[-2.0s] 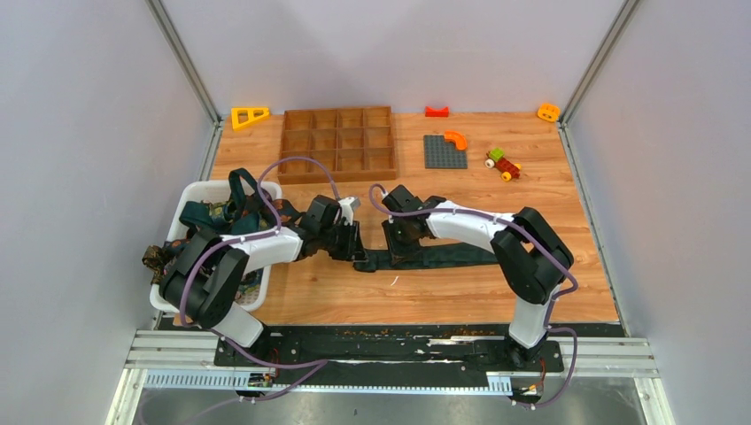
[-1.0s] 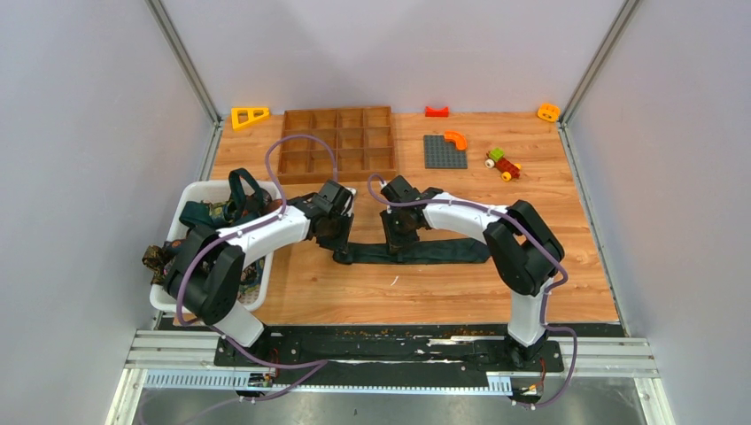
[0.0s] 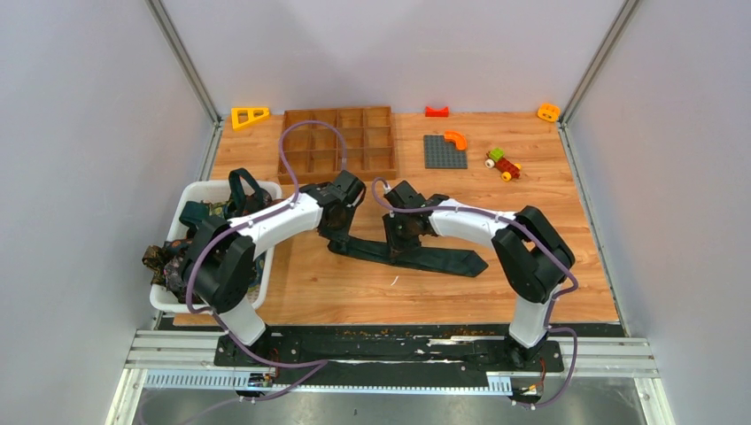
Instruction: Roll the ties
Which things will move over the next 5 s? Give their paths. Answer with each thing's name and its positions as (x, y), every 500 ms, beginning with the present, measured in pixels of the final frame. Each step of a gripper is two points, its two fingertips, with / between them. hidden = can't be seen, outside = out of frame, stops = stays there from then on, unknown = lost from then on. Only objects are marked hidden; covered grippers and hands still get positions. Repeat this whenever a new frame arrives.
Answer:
robot's left gripper: (333, 238)/(339, 240) (329, 232)/(334, 234) (336, 230)/(340, 234) (348, 231)/(352, 234) (357, 234)/(366, 240) (364, 232)/(378, 240) (335, 220)/(355, 226) (329, 228)/(349, 230) (339, 225)/(358, 228) (346, 232)/(363, 235) (354, 236)/(366, 238)
robot's right gripper: (390, 255)/(394, 254) (418, 249)/(423, 248) (429, 246)/(434, 246) (430, 246)/(435, 246) (431, 247)/(436, 247) (426, 246)/(432, 246) (386, 239)/(391, 239) (356, 236)/(361, 235) (361, 233)/(366, 233) (367, 238)/(371, 238) (369, 240)/(373, 240)

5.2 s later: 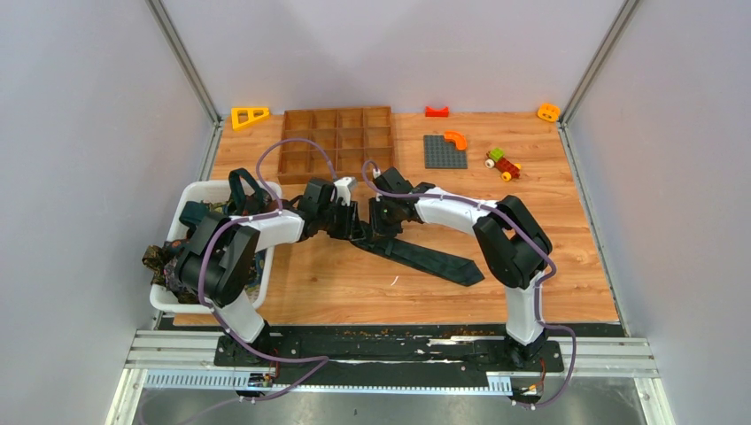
dark green tie: (417, 258) (416, 258) (413, 263) (406, 273) (399, 268) (392, 264) (388, 261) (386, 261) (392, 263) (394, 263) (397, 262)
robot's left gripper: (359, 236)/(366, 237) (358, 238)/(363, 238) (354, 248)/(359, 248) (345, 259)/(350, 260) (338, 254)/(343, 255) (331, 248)/(337, 249) (327, 244)/(332, 246) (329, 243)/(334, 246) (339, 245)/(344, 248) (345, 249)/(353, 255) (351, 250)/(363, 259)
robot's right gripper: (369, 240)/(373, 240) (384, 230)/(389, 230) (391, 250)/(395, 250) (386, 263)/(391, 262) (400, 253)/(406, 253) (413, 243)/(435, 243) (418, 237)/(443, 238) (423, 233)/(448, 233) stops

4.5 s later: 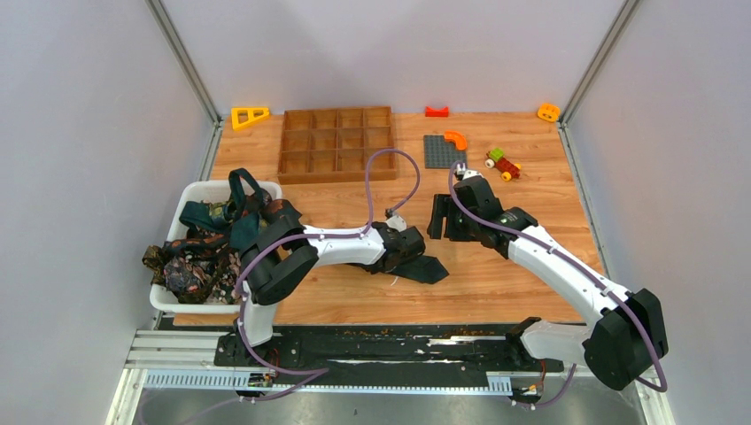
robot's left gripper: (346, 249)/(354, 256) (351, 250)/(365, 259) (346, 243)/(369, 255) (315, 237)/(340, 244) (311, 249)/(334, 251) (317, 246)/(338, 248) (325, 246)/(346, 248) (332, 246)/(351, 249) (340, 246)/(358, 249) (354, 247)/(360, 248) (351, 245)/(357, 246)
robot's right gripper: (429, 231)/(455, 232) (428, 231)/(453, 233) (420, 235)/(443, 236) (393, 240)/(415, 239) (356, 242)/(367, 240) (348, 249)/(354, 248) (357, 250)/(362, 250) (362, 252)/(367, 252) (364, 254)/(369, 254) (366, 253)/(372, 253) (387, 251)/(393, 250)

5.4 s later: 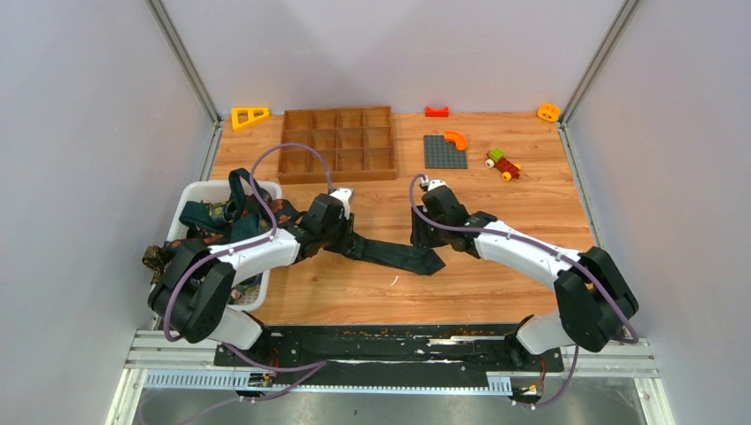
dark green tie: (388, 254) (376, 250) (370, 246) (370, 244) (370, 243) (371, 243) (369, 241) stops
robot's left gripper: (345, 242)/(353, 244) (333, 240)/(341, 242) (327, 235)/(334, 238) (328, 231)/(335, 234) (333, 230)/(339, 234) (342, 232)/(354, 239) (345, 226)/(363, 235) (312, 228)/(335, 233) (315, 231)/(338, 235) (322, 230)/(343, 234) (328, 234)/(347, 237)

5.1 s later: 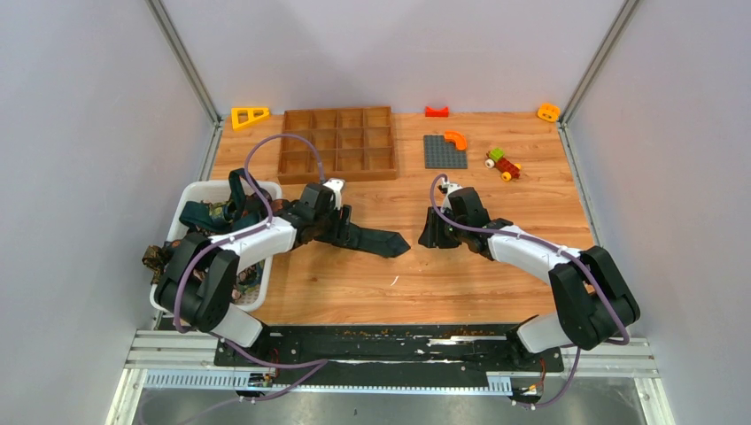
dark green tie: (366, 239) (372, 234) (379, 231) (384, 239) (381, 253) (366, 250) (348, 243) (350, 240) stops
robot's left gripper: (329, 233)/(348, 237) (340, 230)/(354, 232) (349, 228)/(359, 230) (360, 241)/(367, 242) (353, 252)/(360, 254) (337, 243)/(344, 246) (319, 232)/(325, 236) (325, 230)/(330, 234) (334, 234)/(340, 239) (340, 236)/(350, 243) (339, 235)/(356, 241)

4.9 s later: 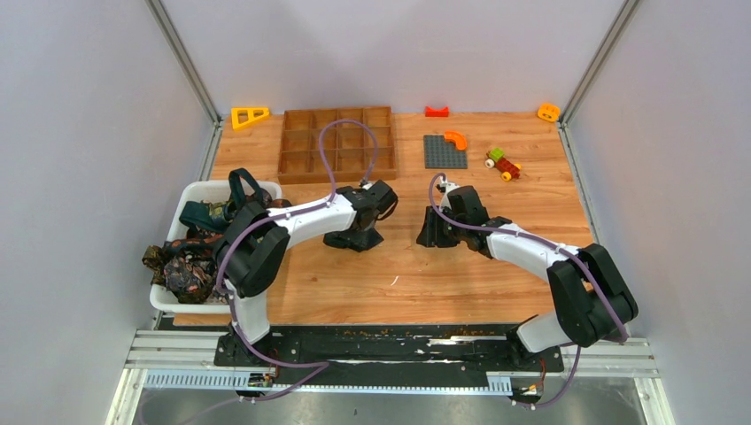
dark green tie: (352, 237) (352, 236) (352, 235) (352, 235) (353, 235) (355, 235) (359, 235) (365, 235) (364, 247) (348, 256) (347, 253)
robot's left gripper: (340, 235)/(355, 242) (338, 225)/(363, 234) (318, 219)/(347, 227) (302, 220)/(331, 223) (313, 226)/(340, 228) (326, 231)/(350, 232) (340, 233)/(360, 234) (354, 231)/(367, 234) (355, 244)/(365, 249) (338, 245)/(349, 253) (336, 241)/(356, 253)
robot's right gripper: (418, 240)/(428, 240) (418, 240)/(428, 240) (417, 241)/(427, 241) (395, 235)/(405, 234) (408, 242)/(420, 241) stops

